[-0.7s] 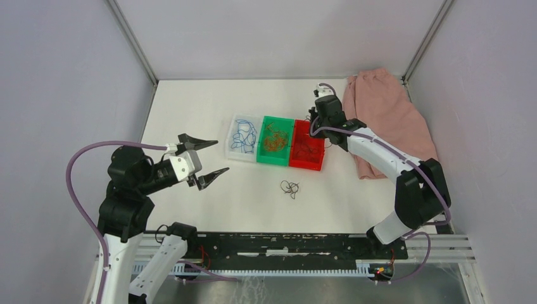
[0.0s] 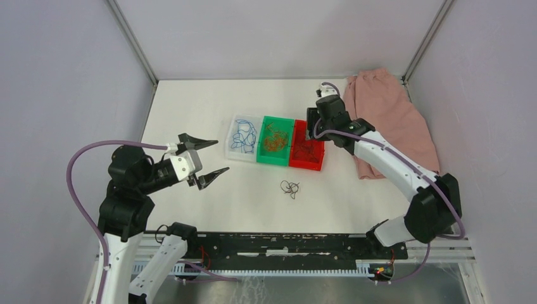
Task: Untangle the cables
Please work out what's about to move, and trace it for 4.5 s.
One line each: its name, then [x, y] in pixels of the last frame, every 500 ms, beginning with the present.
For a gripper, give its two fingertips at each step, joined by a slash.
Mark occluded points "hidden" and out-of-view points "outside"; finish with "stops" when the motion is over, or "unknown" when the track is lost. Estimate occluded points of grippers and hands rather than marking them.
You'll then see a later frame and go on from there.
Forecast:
thin black cable: [289, 188] [288, 188] [288, 174] [299, 152] [308, 146] stops
robot's left gripper: [220, 141]/[229, 165] [221, 142]/[230, 166] [220, 142]/[230, 165] [211, 131]/[229, 151] [208, 127]/[228, 144] [190, 130]/[212, 138] [200, 156]/[219, 161] [194, 146]/[214, 150] [193, 144]/[213, 145] [193, 143]/[214, 144]
robot's right gripper: [306, 133]/[319, 132] [286, 186]/[300, 181] [288, 177]/[288, 177] [311, 134]/[311, 134] [306, 136]/[326, 134] [329, 130]/[355, 131] [377, 155]/[400, 166] [380, 149]/[401, 161] [359, 144]/[382, 149] [358, 144]/[381, 148]

